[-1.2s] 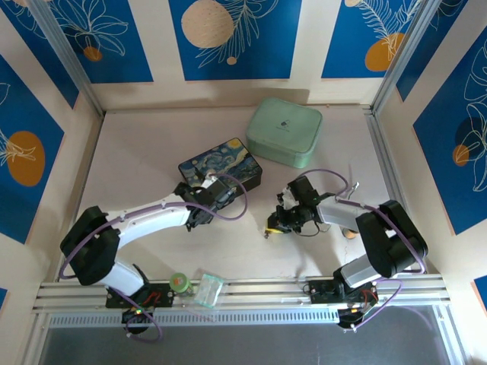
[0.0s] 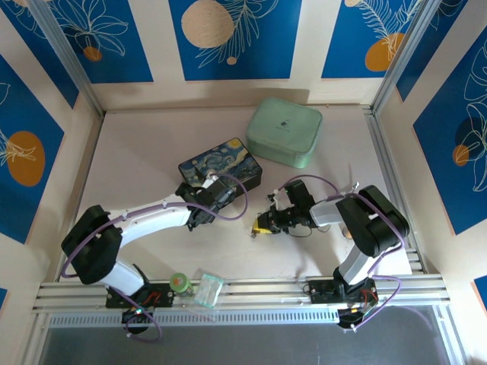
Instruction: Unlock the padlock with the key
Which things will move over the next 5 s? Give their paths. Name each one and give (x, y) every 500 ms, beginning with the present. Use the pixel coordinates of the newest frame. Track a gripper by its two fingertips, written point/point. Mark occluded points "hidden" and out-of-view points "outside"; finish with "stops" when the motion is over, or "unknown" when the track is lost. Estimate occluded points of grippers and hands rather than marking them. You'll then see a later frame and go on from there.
brass padlock with key: (254, 226) (248, 218) (250, 224) (247, 221) (246, 226) (246, 229) (247, 229) (248, 231) (250, 230) (251, 228) (252, 226)
robot's left gripper: (184, 191)/(206, 204) (189, 188)/(212, 197) (205, 194)/(224, 199) (226, 201)/(243, 206) (243, 201)/(255, 205) (255, 202)/(261, 207) (248, 208)/(253, 212) (247, 216)/(252, 218) (242, 219)/(249, 222) (225, 200)/(242, 205) (207, 200)/(226, 204)
robot's right gripper: (255, 227)/(256, 227) (247, 219)/(248, 219) (249, 225)/(250, 226) (247, 222)/(247, 222) (246, 223)/(246, 223) (244, 228)/(245, 229) (246, 228)/(247, 228) (247, 232)/(247, 232) (252, 232)/(253, 233) (252, 230)/(254, 230) (252, 228)/(259, 228)

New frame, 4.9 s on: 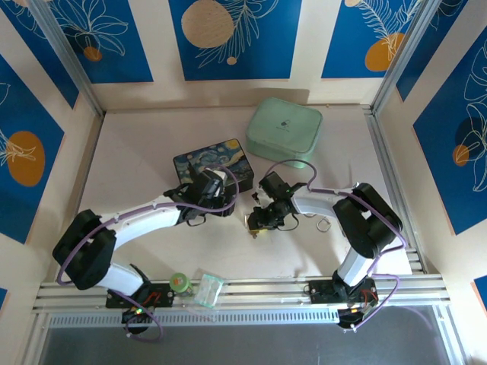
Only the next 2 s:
robot's left gripper: (211, 199)/(229, 203) (200, 196)/(226, 201) (136, 172)/(167, 170) (119, 186)/(146, 179) (129, 179)/(155, 174)
robot's right gripper: (253, 228)/(259, 228) (250, 222)/(272, 221) (292, 164)/(318, 163) (315, 170)/(340, 172) (310, 169)/(335, 169)

